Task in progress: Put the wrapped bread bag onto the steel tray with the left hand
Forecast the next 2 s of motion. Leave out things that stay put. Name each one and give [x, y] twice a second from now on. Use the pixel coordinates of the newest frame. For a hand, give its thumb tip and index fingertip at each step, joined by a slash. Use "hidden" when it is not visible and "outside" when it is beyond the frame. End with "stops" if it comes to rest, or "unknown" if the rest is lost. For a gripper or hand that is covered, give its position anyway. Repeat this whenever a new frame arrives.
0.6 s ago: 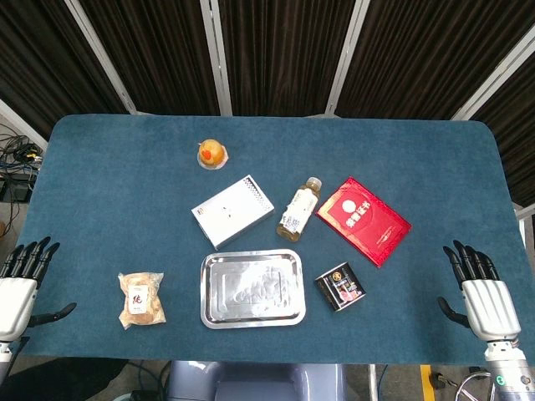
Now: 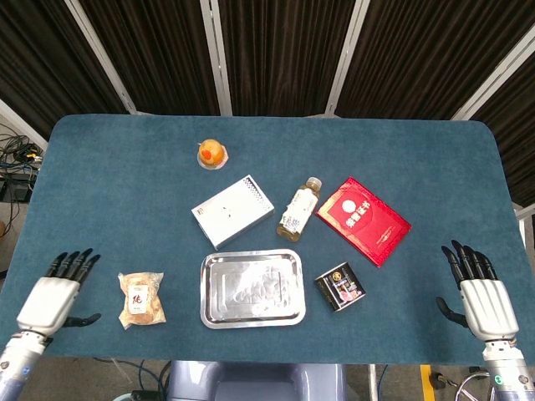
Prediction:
wrapped bread bag: [141, 299] [145, 297] [161, 294] [212, 283] [257, 287]
left hand: [100, 315]/[99, 256] [146, 311]/[150, 274] [164, 299]/[158, 268] [201, 289]/[201, 249] [222, 292]/[232, 236]

